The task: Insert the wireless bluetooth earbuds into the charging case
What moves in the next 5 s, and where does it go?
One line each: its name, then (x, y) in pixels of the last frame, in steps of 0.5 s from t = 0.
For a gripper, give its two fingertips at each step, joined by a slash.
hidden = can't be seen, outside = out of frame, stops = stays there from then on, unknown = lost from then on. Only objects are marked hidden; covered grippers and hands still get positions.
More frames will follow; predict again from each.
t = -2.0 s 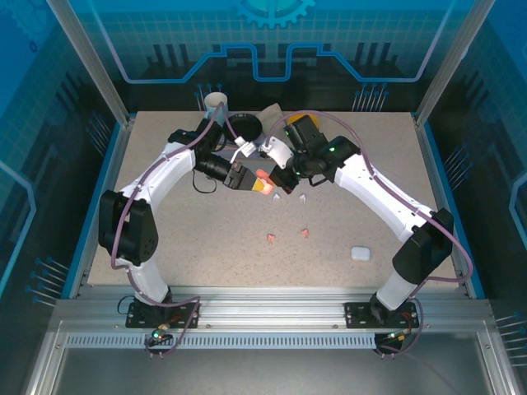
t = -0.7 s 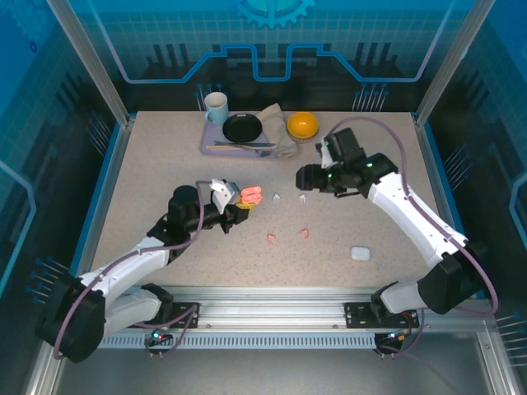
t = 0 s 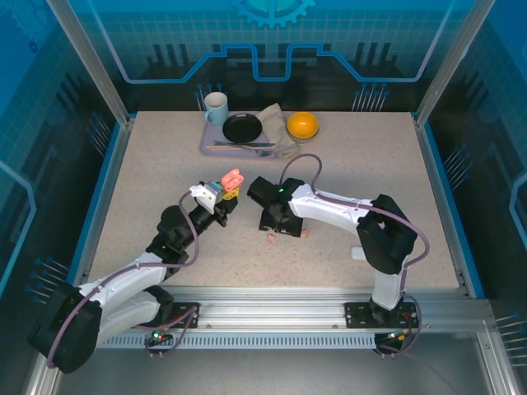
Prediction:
pink charging case: (232, 180) (231, 179) (231, 179) (231, 179) (231, 180) (232, 181) (232, 182) (232, 181) (238, 176) (245, 171) (245, 159)
robot's left gripper: (232, 184)/(237, 188) (230, 183)/(235, 187) (230, 183)/(235, 187) (230, 184)/(235, 187) (231, 185)/(236, 188) (231, 185)/(236, 189) (232, 187)/(237, 190) (231, 184)/(236, 188) (234, 183)/(239, 187) (245, 176)/(249, 179) (247, 162)/(252, 165)
robot's right gripper: (270, 228)/(291, 232) (266, 231)/(283, 236) (266, 234)/(279, 238) (267, 235)/(278, 238) (268, 235)/(277, 237) (269, 236)/(277, 237) (272, 235)/(279, 237) (283, 230)/(289, 232) (292, 196)/(299, 199) (274, 153)/(281, 154) (252, 143)/(257, 144)

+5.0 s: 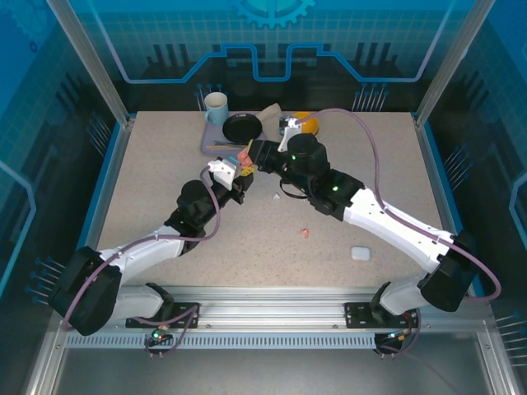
pink charging case: (245, 159) (245, 151) (245, 150) (244, 152) (243, 155) (241, 159) (238, 169) (236, 181) (236, 184) stops
pink earbud: hidden hidden hidden hidden hidden (244, 160) (242, 170) (240, 181) (240, 184) stops
robot's left gripper: (247, 162)/(252, 166) (246, 155)/(252, 158) (247, 155)/(252, 158) (247, 155)/(253, 158) (247, 155)/(253, 158) (244, 159)/(249, 162) (235, 178)/(240, 182) (234, 187)/(239, 191) (234, 188)/(239, 192) stops
robot's right gripper: (252, 143)/(258, 144) (244, 147)/(249, 148) (245, 150)/(250, 151) (246, 151)/(254, 152) (244, 149)/(258, 151) (296, 142)/(315, 150) (310, 215)/(331, 219) (295, 217)/(315, 214) (299, 228)/(313, 225) (300, 234)/(314, 231) (300, 233)/(311, 231)

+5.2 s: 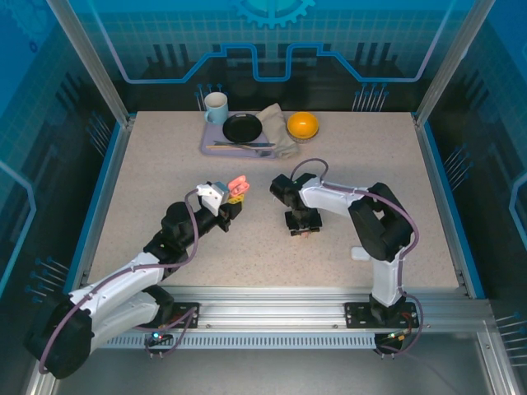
pink charging case: (238, 187) (240, 186) (240, 186) (241, 187) (241, 186) (243, 185) (250, 176) (260, 158) (264, 145) stops
pink earbud: (242, 187) (244, 186) (244, 187) (245, 187) (246, 187) (247, 186) (255, 176) (264, 158) (269, 146) stops
robot's left gripper: (237, 191)/(242, 195) (239, 190)/(243, 194) (239, 190)/(244, 194) (241, 191)/(245, 195) (241, 191)/(245, 195) (242, 190)/(246, 194) (250, 182)/(254, 186) (261, 160)/(265, 164) (266, 151)/(270, 155) stops
robot's right gripper: (300, 233)/(311, 232) (302, 232)/(311, 231) (303, 232)/(313, 231) (305, 232)/(314, 233) (307, 232)/(314, 232) (307, 221)/(314, 222) (295, 170)/(303, 170) (286, 135)/(294, 134) (276, 134)/(283, 132) (274, 135)/(280, 133) (274, 138)/(280, 136)

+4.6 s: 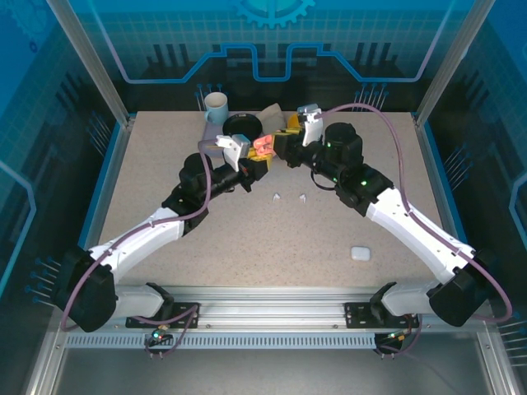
pink charging case: (264, 146) (264, 146) (264, 147) (264, 147) (264, 147) (264, 147) (271, 163) (275, 175) (269, 179) (253, 179) (251, 184)
pink earbud: (269, 147) (269, 147) (269, 148) (269, 148) (269, 148) (269, 148) (276, 164) (279, 174) hidden hidden hidden
pink earbud: hidden hidden hidden hidden hidden (261, 151) (267, 166) (270, 174) hidden hidden hidden
robot's left gripper: (266, 152)/(270, 156) (266, 152)/(270, 156) (266, 153)/(270, 157) (266, 154)/(270, 157) (266, 153)/(270, 157) (266, 153)/(270, 157) (272, 171)/(275, 175) (274, 179)/(277, 184) (273, 179)/(276, 183) (252, 184)/(256, 183) (250, 198)/(254, 196)
robot's right gripper: (274, 136)/(281, 133) (274, 138)/(280, 136) (273, 142)/(278, 140) (270, 145)/(276, 142) (269, 146)/(279, 141) (273, 138)/(291, 133) (274, 106)/(289, 109) (268, 159)/(283, 160) (274, 170)/(290, 170) (298, 189)/(314, 193) (328, 203)/(346, 210)

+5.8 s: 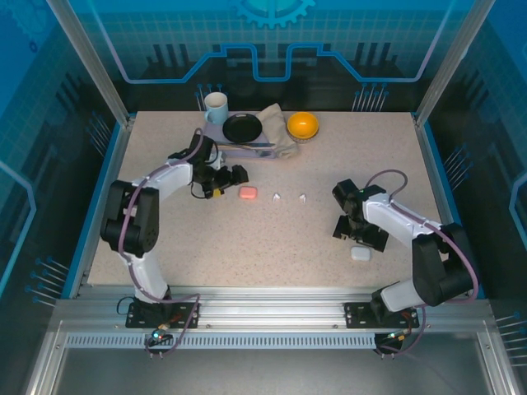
white charging case: (361, 253) (354, 251) (329, 243) hidden hidden (329, 240) (328, 240) (327, 240) (303, 225) (278, 209) (267, 200)
robot's left gripper: (224, 192)/(246, 183) (225, 167)/(247, 157) (222, 168)/(245, 158) (216, 172)/(239, 159) (219, 174)/(241, 161) (221, 174)/(242, 161) (221, 173)/(243, 160) (218, 185)/(239, 173) (234, 211)/(254, 205) (240, 210)/(258, 206) (247, 208)/(262, 205)
robot's right gripper: (346, 238)/(375, 247) (341, 245)/(368, 256) (300, 233)/(328, 241) (316, 234)/(335, 255) (324, 231)/(337, 253) (326, 231)/(338, 252) (326, 231)/(335, 247) (322, 233)/(334, 245) (295, 216)/(307, 227) (271, 201)/(282, 214) (263, 192)/(272, 205)

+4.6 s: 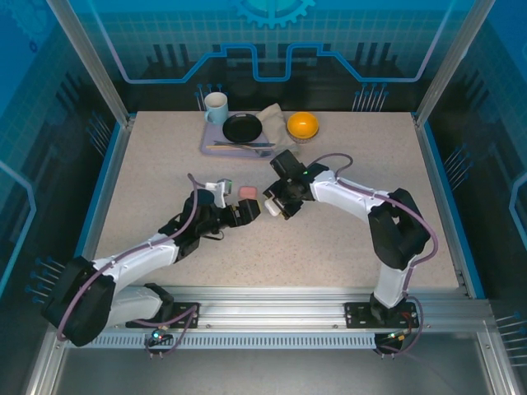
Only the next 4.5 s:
white charging case: (273, 206) (266, 198) (265, 198) (264, 198) (263, 197) (263, 196) (261, 190) (256, 179) (258, 181) (260, 180)
robot's left gripper: (242, 209)/(260, 205) (248, 208)/(262, 206) (254, 204)/(265, 202) (259, 201)/(267, 199) (259, 200)/(267, 199) (259, 200)/(263, 199) (259, 196)/(262, 195) (256, 181)/(258, 181) stops
robot's right gripper: (269, 199)/(280, 212) (262, 192)/(272, 205) (260, 192)/(270, 205) (258, 191)/(267, 205) (257, 190)/(267, 204) (257, 190)/(267, 203) (271, 164)/(285, 186) (279, 161)/(295, 170) (262, 173)/(275, 175) (275, 181)/(287, 184)

